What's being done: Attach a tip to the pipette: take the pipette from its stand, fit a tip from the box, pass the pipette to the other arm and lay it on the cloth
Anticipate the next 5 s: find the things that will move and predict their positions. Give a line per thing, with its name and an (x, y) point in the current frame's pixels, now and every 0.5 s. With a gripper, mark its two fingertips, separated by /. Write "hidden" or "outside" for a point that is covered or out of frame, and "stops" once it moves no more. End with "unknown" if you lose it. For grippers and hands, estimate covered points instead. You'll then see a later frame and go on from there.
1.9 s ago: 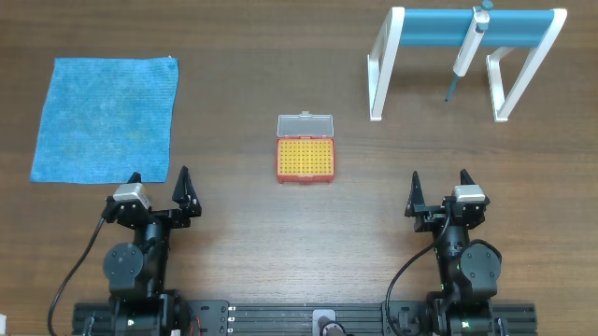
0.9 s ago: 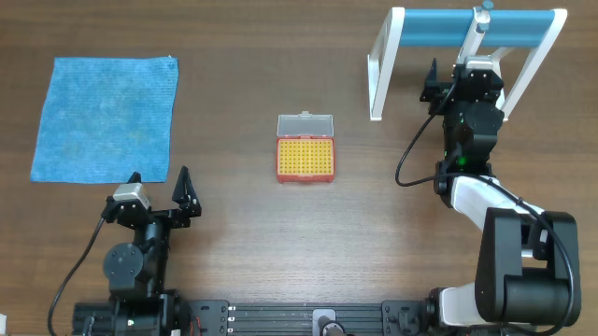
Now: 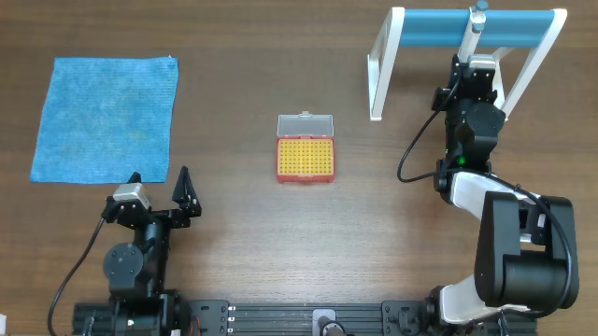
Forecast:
white and blue pipette: (468, 47) (461, 48) (390, 78) (304, 112) (301, 112) (301, 112) (301, 104) (301, 104) (301, 107) (296, 111) (288, 124)
yellow pipette tip: (304, 157) (304, 157) (304, 157) (304, 157) (304, 157) (304, 157) (306, 155) (314, 174) (309, 192) (299, 203) (295, 217)
robot's left gripper: (138, 169)/(182, 164) (138, 169)/(182, 164) (138, 169)/(182, 164) (138, 169)/(182, 164) (138, 169)/(182, 164) (138, 169)/(182, 164) (138, 169)/(182, 164) (138, 169)/(182, 164) (165, 168)/(194, 165) (221, 166)/(216, 166) (293, 100)/(291, 115)
robot's right gripper: (461, 57)/(465, 57) (474, 47)/(478, 47) (340, 127)/(344, 124) (299, 123)/(302, 120) (298, 125)/(301, 123) (298, 126)/(301, 124) (298, 116)/(301, 114) (311, 137)/(315, 135) (295, 125)/(298, 123) (289, 135)/(291, 134) (282, 145)/(285, 143)

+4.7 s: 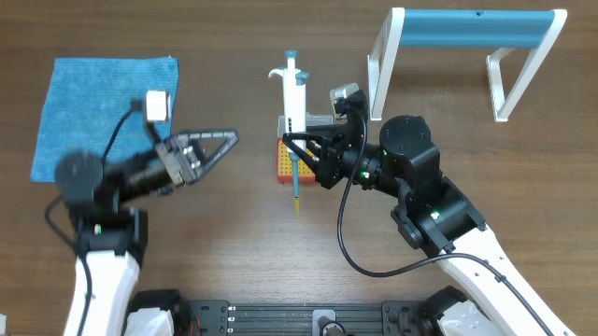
white and blue pipette: (293, 115) (285, 130) (162, 126) (77, 98) (88, 94) (105, 105) stops
yellow pipette tip: (297, 207) (293, 223) (204, 217) (119, 197) hidden hidden hidden (92, 170) (92, 170) (92, 170) hidden
robot's left gripper: (235, 129)/(235, 134) (307, 98)/(306, 106) (205, 140)/(209, 135) (58, 61)/(68, 60) (100, 79)/(108, 79) (108, 86)/(116, 86) (85, 80)/(121, 79) (62, 68)/(120, 69) (130, 240)/(181, 238) (132, 240)/(182, 239) (137, 141)/(193, 157)
robot's right gripper: (288, 136)/(291, 134) (280, 150)/(282, 148) (315, 137)/(339, 134) (418, 142)/(459, 153) (417, 134)/(465, 154) (414, 127)/(461, 147) (414, 124)/(462, 145) (438, 114)/(499, 126) (480, 222)/(544, 225) (465, 242)/(527, 241) (464, 245)/(525, 243)

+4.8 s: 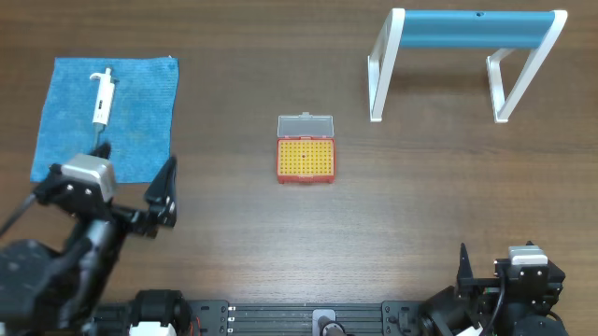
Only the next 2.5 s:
robot's left gripper: (108, 139)/(169, 153) (154, 163)/(200, 171) stops
robot's right gripper: (464, 245)/(525, 243) (464, 245)/(525, 243) (464, 245)/(525, 243) (464, 229)/(527, 229) (426, 171)/(477, 172) (414, 174)/(464, 171)

